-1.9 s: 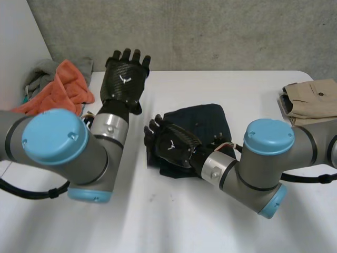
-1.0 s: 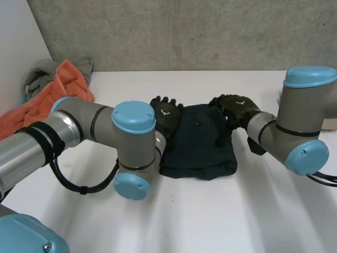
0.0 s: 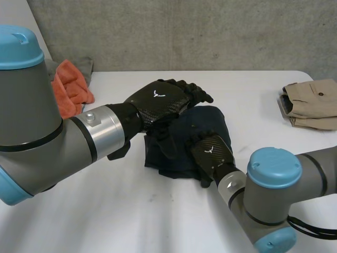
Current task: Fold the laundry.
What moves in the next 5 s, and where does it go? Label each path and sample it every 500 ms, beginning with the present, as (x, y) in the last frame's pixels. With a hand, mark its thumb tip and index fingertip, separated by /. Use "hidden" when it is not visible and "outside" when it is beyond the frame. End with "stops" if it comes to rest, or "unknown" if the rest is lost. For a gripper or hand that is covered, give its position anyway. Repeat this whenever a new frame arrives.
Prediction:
dark navy shorts: (190, 143) (185, 138) (246, 79) (288, 53) (303, 76) (313, 91) (313, 93) (314, 96) stops
orange towel: (50, 109) (50, 109) (50, 109) (50, 109) (50, 109) (50, 109) (50, 109) (50, 109) (50, 109) (51, 109) (77, 114)
left robot hand: (173, 156)/(212, 101) (173, 156)/(211, 101) (168, 149)/(206, 92) (165, 145)/(202, 87) (163, 144)/(198, 87) (162, 146)/(195, 89) (161, 152)/(194, 96) (157, 144)/(189, 87) (125, 110)/(148, 51) (47, 108)/(53, 71) (83, 114)/(94, 86)
right robot hand: (205, 185)/(187, 142) (197, 145)/(187, 121) (260, 89)/(252, 61) (298, 55)/(291, 25) outside outside outside outside outside (237, 157)/(220, 111) (247, 156)/(234, 109)

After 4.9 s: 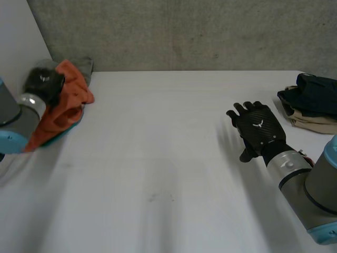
orange towel: (54, 106) (168, 147) (164, 147) (164, 147) (167, 132) (155, 124) (150, 120) (156, 99) (156, 89) (148, 96) (140, 102)
left robot hand: (56, 101)/(63, 79) (192, 163)/(216, 115) (78, 149)/(92, 109) (71, 149)/(75, 137) (79, 71)/(86, 53) (86, 50)/(91, 28) (96, 34)/(100, 11) (94, 26)/(95, 5) (88, 23)/(87, 4) (88, 22)/(85, 3) (87, 21)/(83, 3)
right robot hand: (242, 159)/(228, 112) (266, 145)/(259, 98) (228, 143)/(208, 99) (211, 160)/(191, 121) (192, 145)/(172, 106) (229, 82)/(221, 61) (201, 125)/(190, 93) (203, 108)/(194, 81) (216, 78)/(212, 62) (204, 99)/(198, 83) (192, 119)/(185, 104)

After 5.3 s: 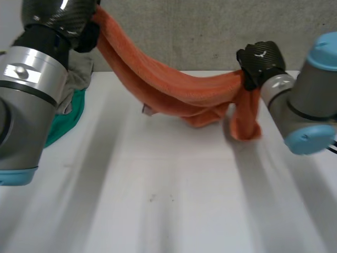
orange towel: (176, 85) (184, 156) (185, 145) (183, 136) (180, 125) (165, 94) (158, 88) (172, 126) (180, 133) (188, 138) (179, 117)
left robot hand: (94, 32)/(96, 11) (108, 80)/(113, 61) (99, 53)/(103, 32) (93, 36)/(94, 16) (88, 20)/(88, 4) (81, 11)/(82, 0) (83, 46)/(86, 31) (91, 94)/(96, 73) (77, 117)/(83, 97) (65, 152)/(72, 134) (70, 129)/(76, 113)
right robot hand: (248, 86)/(242, 70) (220, 177)/(203, 130) (246, 166)/(219, 129) (241, 156)/(221, 129) (239, 134)/(227, 116) (251, 97)/(244, 81) (260, 109)/(253, 83) (252, 156)/(245, 128) (274, 158)/(266, 144) (303, 152)/(288, 137) (282, 132)/(271, 115)

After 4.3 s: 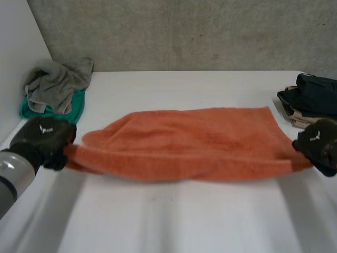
orange towel: (192, 146) (183, 126) (173, 105) (174, 107) (182, 124) (189, 137) (190, 138) (190, 139) (190, 138) (190, 138) (186, 126)
left robot hand: (63, 161)/(71, 142) (68, 138)/(75, 121) (74, 115)/(78, 100) (78, 108)/(82, 94) (81, 112)/(85, 99) (85, 115)/(89, 103) (88, 115)/(93, 103) (90, 119)/(94, 106) (88, 119)/(92, 106) (88, 119)/(92, 106) (88, 108)/(92, 92)
right robot hand: (311, 161)/(295, 145) (290, 140)/(278, 124) (270, 119)/(261, 102) (266, 111)/(258, 94) (273, 111)/(265, 93) (276, 116)/(268, 96) (268, 141)/(258, 110) (275, 155)/(268, 132) (280, 147)/(271, 124) (277, 151)/(271, 131) (284, 118)/(277, 102)

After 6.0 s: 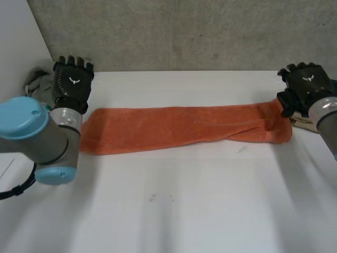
orange towel: (183, 126) (185, 126) (227, 137) (212, 135) (180, 138) (181, 138) (182, 138) (184, 140) (188, 144) (171, 147) (166, 146)
left robot hand: (85, 110)/(90, 63) (95, 126)/(100, 77) (94, 129)/(100, 79) (89, 120)/(94, 68) (90, 121)/(95, 67) (120, 139)/(128, 92) (137, 150)/(146, 108) (129, 145)/(137, 99) (111, 130)/(119, 75) (109, 121)/(115, 65) (137, 152)/(144, 104)
right robot hand: (285, 115)/(280, 73) (286, 137)/(279, 113) outside (240, 112)/(222, 90) (156, 150)/(127, 117) (198, 158)/(185, 130) (227, 160)/(225, 140) (231, 151)/(228, 135) (226, 137)/(215, 116) (187, 150)/(167, 110) (186, 153)/(174, 112)

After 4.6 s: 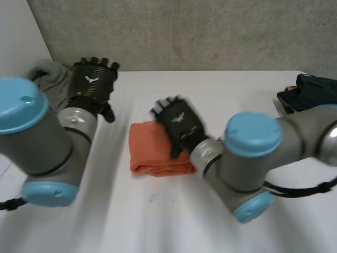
dark navy shorts: (314, 96) (314, 96) hidden (314, 96) (314, 96) (314, 96) (314, 96) (314, 97) (313, 103) (312, 106) (312, 105)
orange towel: (165, 147) (166, 146) (165, 147) (165, 147) (165, 142) (166, 132) (208, 112) (285, 78) (320, 79) (321, 90) (320, 90)
left robot hand: (111, 120)/(116, 64) (143, 160)/(152, 114) (145, 140)/(161, 92) (156, 138)/(187, 82) (160, 136)/(197, 77) (159, 135)/(196, 76) (153, 127)/(186, 69) (153, 127)/(184, 70) (154, 129)/(185, 73) (154, 129)/(185, 72) (140, 108)/(164, 48)
right robot hand: (174, 155)/(153, 111) (189, 152)/(179, 113) (193, 138)/(181, 93) (183, 166)/(168, 128) (179, 169)/(164, 135) (182, 149)/(169, 121) (223, 112)/(211, 91) (303, 74)/(297, 51) outside outside (315, 40)/(336, 16)

